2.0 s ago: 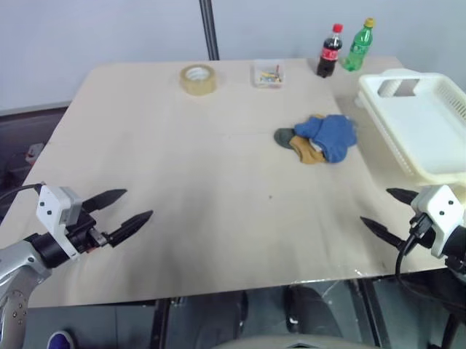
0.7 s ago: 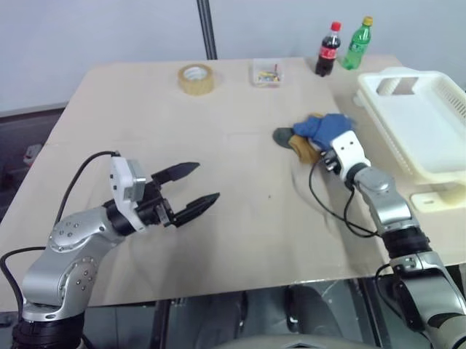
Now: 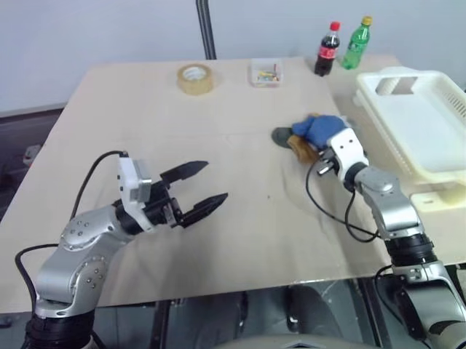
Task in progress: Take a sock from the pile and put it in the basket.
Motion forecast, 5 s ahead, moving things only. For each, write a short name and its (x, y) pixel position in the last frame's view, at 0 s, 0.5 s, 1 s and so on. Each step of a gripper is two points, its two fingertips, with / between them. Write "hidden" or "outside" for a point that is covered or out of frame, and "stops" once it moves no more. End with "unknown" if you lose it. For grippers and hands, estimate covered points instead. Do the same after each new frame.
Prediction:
blue sock: (327, 136) (299, 142) (218, 172) (218, 183) (221, 192) (214, 199) (201, 203) (206, 199) (210, 198) (178, 198) (184, 189)
blue sock: (323, 129) (325, 130) (325, 130) (323, 129) (323, 129) (325, 129) (324, 128) (329, 130) (331, 131) stops
mustard yellow sock: (309, 142) (309, 142) (310, 142) (308, 141) (308, 141) (309, 141) (309, 140) (314, 141) (316, 142) stops
left gripper: (209, 162)/(229, 193) (209, 161)/(227, 190) (191, 176)/(210, 203) (197, 195)/(213, 215) (212, 207)/(220, 219) (199, 207)/(203, 217) (185, 204)/(188, 224) (178, 219)/(190, 223) (199, 219)/(202, 221) (159, 206)/(162, 209) (195, 185)/(197, 188)
right gripper: (320, 142)/(325, 138) (295, 154)/(299, 151) (226, 186)/(229, 182) (235, 190)/(243, 181) (253, 184)/(265, 173) (267, 185)/(281, 170) (256, 192)/(267, 172) (261, 201)/(268, 174) (282, 222)/(285, 178) (280, 220)/(287, 175) (283, 214)/(295, 172)

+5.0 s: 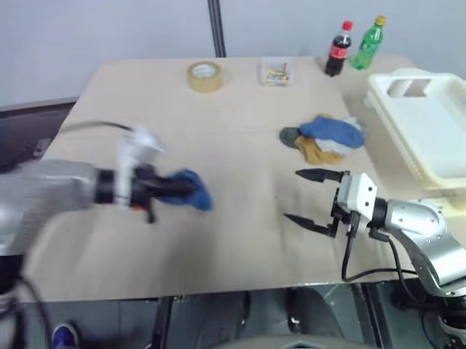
blue sock: (184, 189) (241, 208) (242, 203) (242, 203) (241, 211) (240, 213) (241, 214) (243, 220) (245, 220) (242, 223) (240, 223)
blue sock: (333, 131) (323, 129) (330, 131) (328, 131) (324, 131) (325, 131) (325, 131) (325, 131) (325, 130) (321, 129) (318, 129)
light grey sock: (337, 137) (328, 135) (334, 137) (332, 138) (329, 138) (330, 138) (329, 137) (330, 137) (329, 137) (326, 135) (324, 135)
mustard yellow sock: (318, 142) (309, 140) (315, 142) (313, 142) (310, 142) (311, 142) (310, 142) (311, 142) (310, 142) (307, 142) (305, 142)
dark green sock: (310, 135) (301, 135) (307, 135) (306, 136) (303, 136) (303, 136) (303, 136) (304, 136) (303, 135) (300, 135) (298, 135)
left gripper: (195, 185)/(197, 188) (243, 187)/(249, 196) (215, 181)/(224, 190) (214, 186)/(220, 191) (214, 200)/(217, 202) (212, 201)/(215, 203) (213, 202)/(216, 204) (210, 205)/(216, 208) (196, 182)/(208, 190) (203, 170)/(216, 182) (197, 154)/(223, 177)
right gripper: (283, 214)/(295, 172) (290, 213)/(307, 175) (278, 209)/(294, 178) (271, 204)/(278, 192) (277, 199)/(280, 193) (270, 215)/(276, 200) (272, 215)/(274, 212) (293, 188)/(296, 184) (297, 140)/(304, 132) (299, 137)/(312, 127) (296, 136)/(307, 128)

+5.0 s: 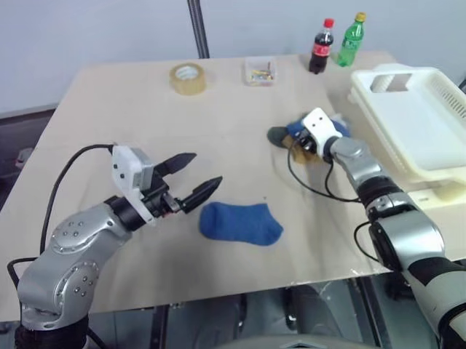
blue sock: (318, 129) (312, 127) (287, 132) (256, 146) (260, 146) (315, 132) (326, 128) (325, 125) (325, 122) stops
light grey sock: (324, 135) (320, 134) (303, 139) (276, 146) (275, 145) (330, 133) (336, 131) stops
mustard yellow sock: (305, 142) (299, 143) (279, 149) (251, 157) (255, 146) (313, 132) (325, 130) (323, 132) stops
dark green sock: (298, 135) (293, 135) (273, 140) (246, 149) (246, 148) (303, 131) (314, 129) stops
left gripper: (197, 154)/(223, 177) (196, 157)/(223, 179) (195, 160)/(222, 181) (189, 166)/(215, 185) (175, 177)/(204, 193) (188, 163)/(215, 182) (201, 157)/(226, 178) (205, 157)/(228, 180) (209, 158)/(231, 182) (210, 151)/(232, 176) (209, 147)/(232, 171)
right gripper: (296, 136)/(307, 128) (292, 132)/(297, 128) (271, 136)/(276, 132) (242, 151)/(246, 147) (242, 154)/(247, 151) (290, 135)/(295, 131) (303, 133)/(309, 129) (303, 131)/(311, 126) (303, 129)/(314, 122) (305, 126)/(313, 120) (306, 123)/(311, 119)

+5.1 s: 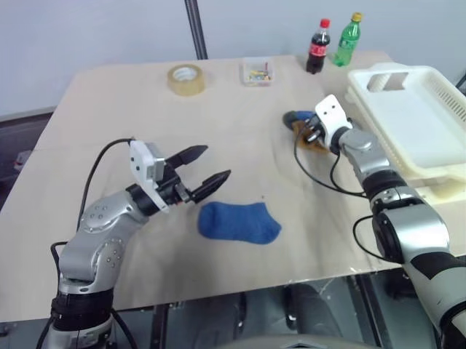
blue sock: (325, 119) (309, 115) (315, 125) (314, 129) (314, 129) (315, 128) (315, 128) (314, 128) (280, 145) (235, 170) (227, 177)
light grey sock: (335, 131) (329, 129) (329, 132) stops
mustard yellow sock: (321, 133) (322, 132) (332, 128) stops
dark green sock: (314, 129) (316, 129) (325, 128) (326, 128) stops
left gripper: (208, 146)/(232, 170) (200, 148)/(225, 170) (199, 153)/(224, 174) (197, 154)/(223, 175) (194, 159)/(220, 179) (192, 162)/(219, 182) (192, 170)/(220, 188) (191, 172)/(220, 190) (181, 177)/(210, 193) (169, 182)/(197, 194) (178, 181)/(201, 189)
right gripper: (307, 123)/(311, 119) (294, 119)/(298, 115) (299, 133)/(305, 128) (282, 137)/(293, 127) (281, 137)/(294, 126) (285, 142)/(299, 127) (284, 142)/(299, 119) (289, 138)/(297, 126) (259, 153)/(264, 146) (219, 178)/(223, 168) (230, 186)/(235, 158)

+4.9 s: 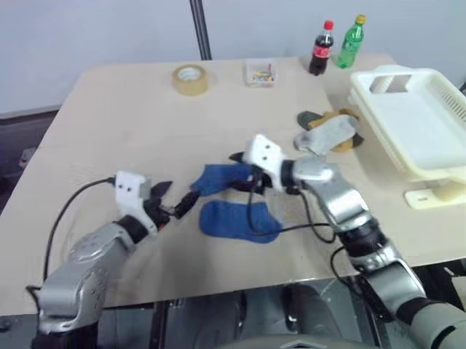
blue sock: (240, 221) (240, 221) (241, 221) (240, 221) (243, 219) (241, 221) (241, 219) (241, 220) (242, 219) (248, 219) (265, 219)
blue sock: (226, 177) (228, 177) (189, 166) (235, 176) (241, 176) (241, 179) (240, 210) (241, 217) (241, 217) (246, 216) (263, 216)
left gripper: (173, 182)/(200, 190) (195, 178)/(205, 182) (171, 160)/(174, 162) (250, 179)/(255, 183) (208, 162)/(218, 168) (208, 169)/(212, 173) (206, 203)/(212, 206) (201, 209)/(215, 217) (202, 216)/(212, 226) (226, 214)/(233, 228) (261, 211)/(266, 226)
right gripper: (225, 184)/(229, 157) (249, 195)/(262, 161) (254, 186)/(270, 155) (259, 180)/(279, 156) (253, 182)/(272, 168) (264, 185)/(269, 180) (263, 215)/(267, 209) (263, 215)/(270, 201) (248, 209)/(250, 206) (250, 216)/(253, 213) (274, 220)/(276, 216)

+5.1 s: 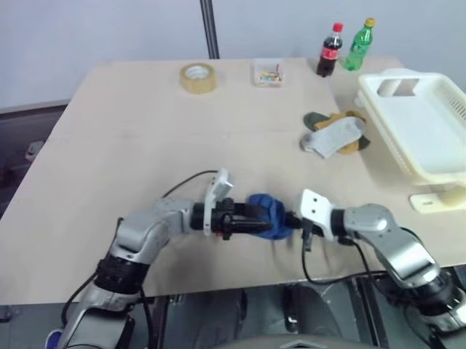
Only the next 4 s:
blue sock: (268, 219) (270, 220) (272, 222) (286, 203) (359, 110) (397, 99) (395, 111) (392, 112) (391, 112)
blue sock: (267, 216) (269, 217) (272, 221) (286, 201) (359, 108) (397, 98) (395, 109) stops
left gripper: (268, 210)/(272, 226) (274, 214)/(279, 230) (242, 198)/(250, 217) (238, 188)/(247, 207) (269, 150)/(281, 168) (276, 147)/(289, 165) (260, 157)/(273, 173) (209, 180)/(226, 197) (164, 199)/(187, 221)
right gripper: (279, 221)/(281, 217) (285, 225)/(296, 200) (269, 222)/(287, 199) (285, 204)/(290, 196) (359, 113)/(362, 108) (395, 104)/(401, 96) (369, 120)/(390, 100) (335, 159)/(362, 132) (327, 210)/(348, 182)

